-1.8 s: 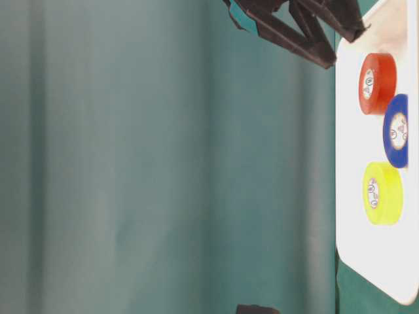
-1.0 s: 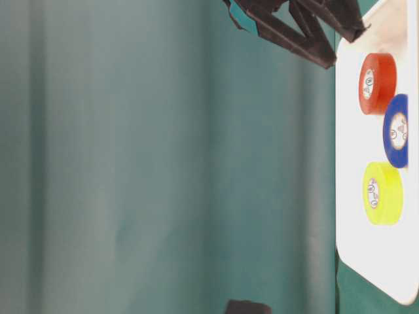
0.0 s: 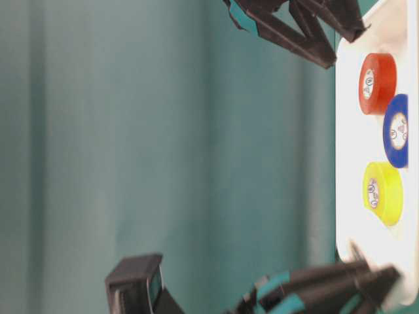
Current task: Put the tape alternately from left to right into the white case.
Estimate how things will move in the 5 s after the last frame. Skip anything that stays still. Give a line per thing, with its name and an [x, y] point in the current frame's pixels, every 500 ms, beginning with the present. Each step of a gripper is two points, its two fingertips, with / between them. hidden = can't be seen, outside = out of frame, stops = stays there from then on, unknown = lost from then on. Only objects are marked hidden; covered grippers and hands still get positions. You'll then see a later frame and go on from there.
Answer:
white tape roll: [378, 252] [351, 179] [327, 141] [359, 127] [369, 125] stops
left gripper: [367, 264]/[397, 271] [346, 183]/[371, 183] [326, 140]/[347, 134] [338, 131]/[354, 126] [326, 157]/[343, 152] [325, 190]/[355, 193] [357, 223]/[388, 237] [405, 261]/[418, 283] [418, 277]/[418, 304] stops
right gripper: [332, 65]/[359, 36] [337, 60]/[364, 32] [342, 56]/[371, 26] [340, 56]/[368, 27] [339, 57]/[367, 27] [339, 57]/[367, 27] [341, 55]/[369, 26] [349, 48]/[379, 17] [361, 38]/[391, 6] [367, 31]/[397, 0] outside

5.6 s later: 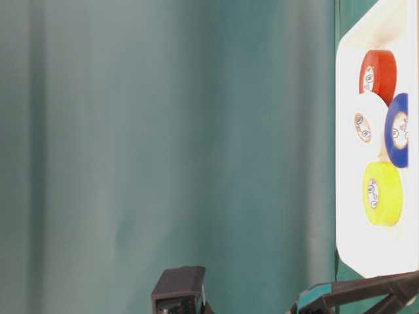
black tape roll: hidden hidden hidden hidden hidden [384, 128] [373, 133] [371, 103] [369, 77] [372, 65] [384, 61]
right gripper: outside outside outside outside [418, 38]/[418, 26] [354, 145]/[372, 135] [344, 144]/[362, 139] [343, 114]/[360, 109] [342, 87]/[359, 83] [345, 75]/[363, 71] [343, 71]/[369, 60]

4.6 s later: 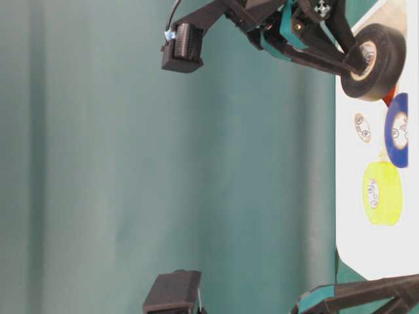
black tape roll: [373, 62] [387, 61] [401, 60] [404, 60] [404, 60] [404, 60] [404, 60] [404, 60] hidden hidden hidden
left gripper: [418, 279]/[418, 309] [418, 279]/[418, 309] [418, 279]/[418, 309] [418, 269]/[418, 300] [418, 255]/[418, 289] [418, 242]/[418, 278] [418, 180]/[418, 206] [418, 130]/[418, 156] [418, 97]/[418, 138] [418, 64]/[418, 121] [418, 55]/[418, 106]
right gripper: [346, 72]/[363, 69] [342, 71]/[370, 58] [339, 70]/[376, 47] [348, 52]/[387, 32] [361, 29]/[398, 16] [373, 7]/[409, 0] outside outside outside outside outside

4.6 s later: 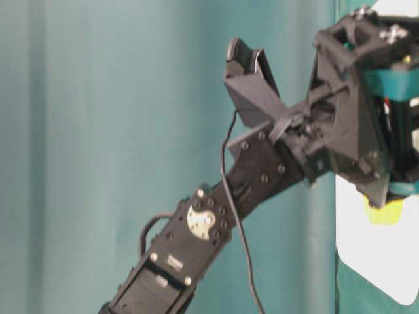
teal tape roll: hidden hidden hidden hidden hidden hidden hidden [407, 177] [384, 199] [380, 209] [390, 216]
left gripper: [418, 59]/[418, 118] [418, 54]/[418, 104] [418, 49]/[418, 90] [418, 51]/[418, 79] [418, 74]/[418, 90] [418, 110]/[418, 125] [418, 146]/[418, 161] [403, 183]/[396, 208] [376, 209]/[370, 236] [372, 218]/[366, 243] [377, 225]/[372, 246]

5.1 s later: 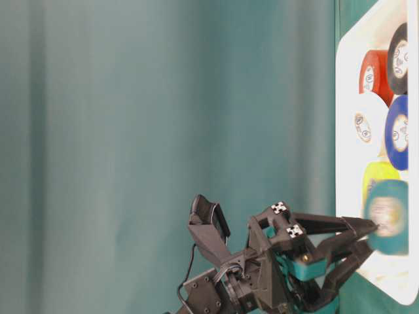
teal tape roll: [392, 217] [397, 222] [402, 226] stops
left gripper: [378, 226]/[373, 246] [363, 214]/[363, 240] [348, 202]/[354, 234] [350, 205]/[362, 224] [372, 224]/[385, 226] [415, 276]/[418, 292] [389, 310]/[416, 313] [367, 308]/[399, 313] outside outside outside

